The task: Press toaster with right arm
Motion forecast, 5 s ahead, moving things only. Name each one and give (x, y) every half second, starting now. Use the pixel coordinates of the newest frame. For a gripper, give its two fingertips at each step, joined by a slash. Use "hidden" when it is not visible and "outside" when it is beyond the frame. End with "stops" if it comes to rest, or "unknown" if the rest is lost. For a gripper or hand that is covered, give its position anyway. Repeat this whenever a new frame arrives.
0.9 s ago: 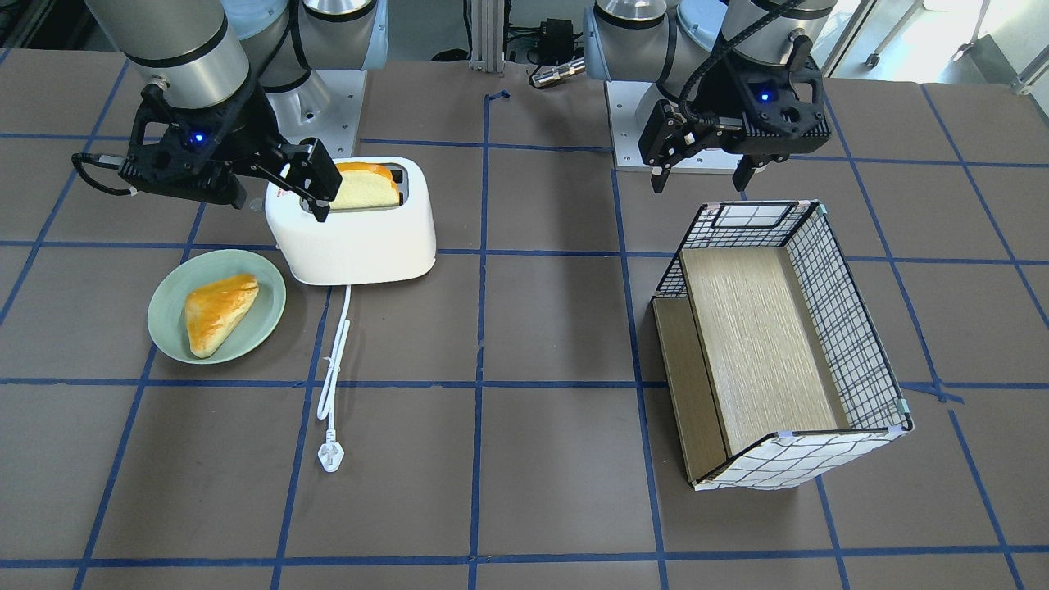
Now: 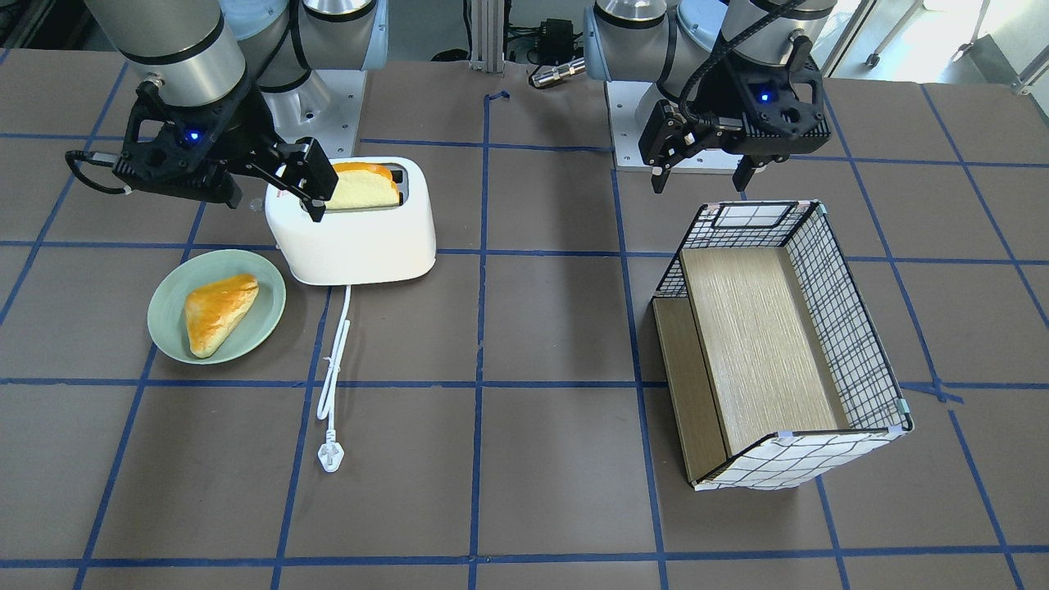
robot's right gripper: (318, 214)/(241, 202) (319, 209)/(241, 197) (315, 213)/(238, 200) (299, 220)/(223, 206) (249, 229)/(177, 220) (209, 222)/(154, 224) (175, 212)/(162, 217) (210, 191)/(210, 191) (239, 187)/(239, 187) (245, 197)/(245, 197) (253, 201)/(253, 201)

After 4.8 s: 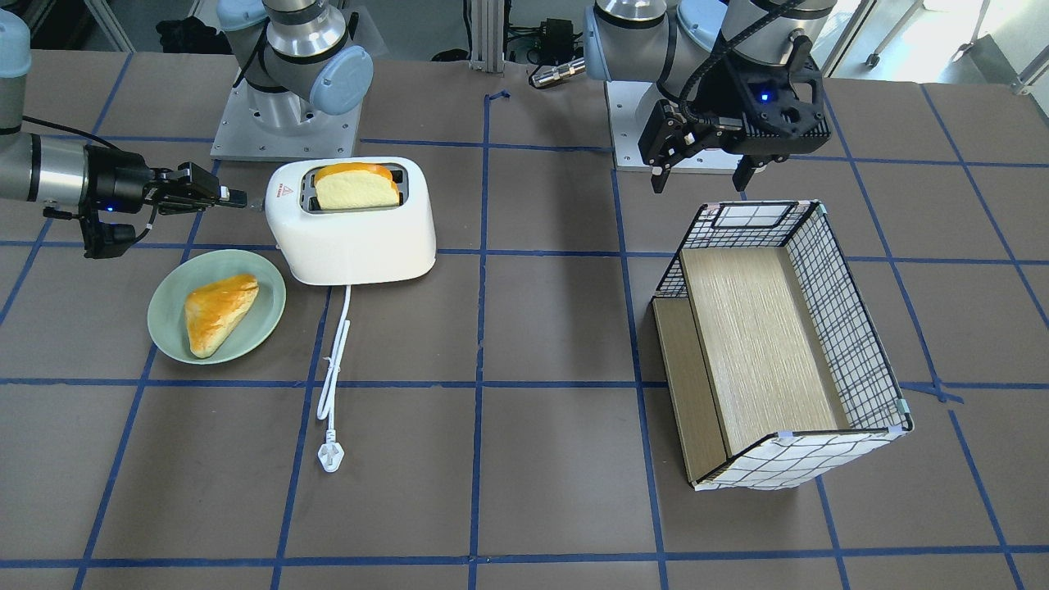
robot's right gripper: (248, 201)/(248, 201) (258, 204)/(258, 204) (260, 211)/(259, 211) (263, 215)/(263, 215) (267, 218)/(267, 218) (261, 217)/(261, 217) (240, 217)/(239, 218) (205, 220)/(185, 222) (144, 209)/(100, 206) (135, 199)/(75, 187) (214, 197)/(138, 191)

